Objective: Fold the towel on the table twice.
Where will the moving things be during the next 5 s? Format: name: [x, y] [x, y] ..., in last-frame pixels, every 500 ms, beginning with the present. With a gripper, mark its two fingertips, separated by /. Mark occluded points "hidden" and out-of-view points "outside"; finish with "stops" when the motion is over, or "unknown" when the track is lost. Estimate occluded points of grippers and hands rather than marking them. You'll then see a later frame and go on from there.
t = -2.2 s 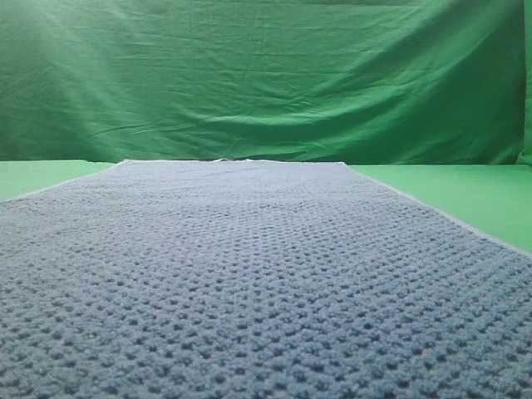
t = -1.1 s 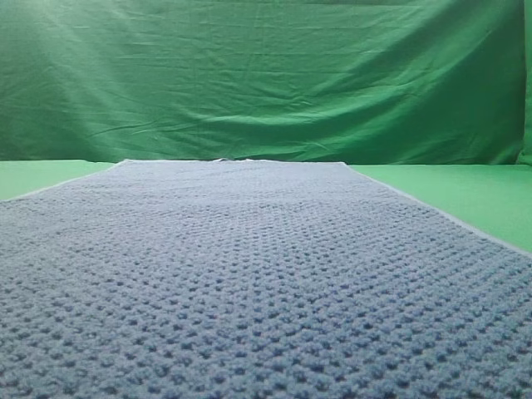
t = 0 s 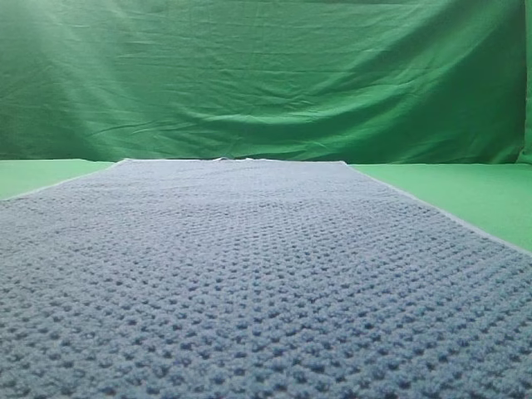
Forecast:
left gripper: outside outside outside outside outside outside [26, 121]/[39, 120] [31, 127]/[49, 128] [0, 157]/[63, 155] [0, 193]/[66, 191] [19, 184]/[67, 182]
right gripper: outside outside outside outside outside outside [382, 118]/[391, 121] [358, 152]/[400, 153] [332, 150]/[410, 152] [336, 182]/[410, 183] [347, 172]/[399, 173]

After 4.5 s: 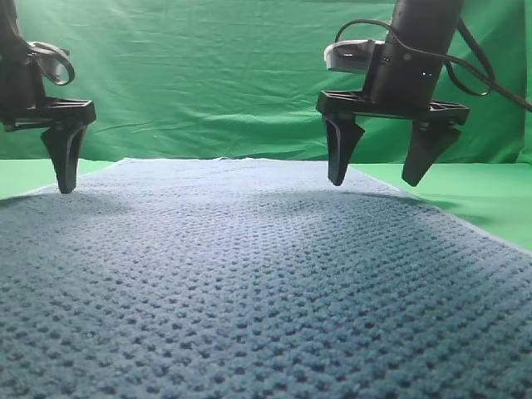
blue knitted towel: [256, 276] [258, 273] [259, 271] [261, 268] [243, 155] [238, 95] [246, 89] [254, 83] [257, 88] [257, 93] [259, 98]
left gripper: [0, 195]/[66, 192] [20, 183]/[67, 182] [39, 172]/[68, 172] [59, 161]/[69, 162] outside outside outside outside outside outside outside
right gripper: [336, 184]/[410, 185] [347, 171]/[399, 172] [358, 159]/[388, 160] [369, 147]/[377, 148] outside outside outside outside outside outside outside

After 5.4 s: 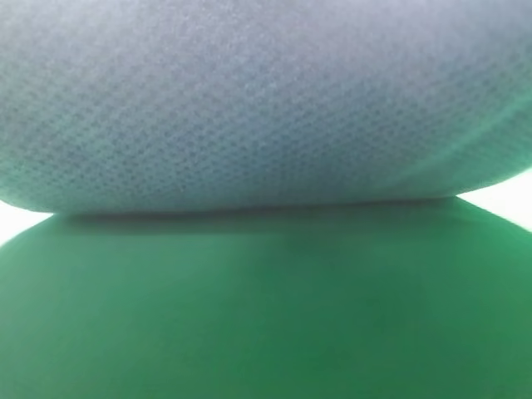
blue knitted towel: [263, 103] [264, 130] [271, 155] [270, 179] [266, 199] stops
left gripper: outside outside [70, 93]/[81, 89] [77, 135]/[110, 128] [66, 157]/[136, 144] outside outside outside outside outside outside
right gripper: outside outside [460, 63]/[470, 67] [423, 106]/[450, 108] [396, 132]/[451, 131] outside outside outside outside outside outside

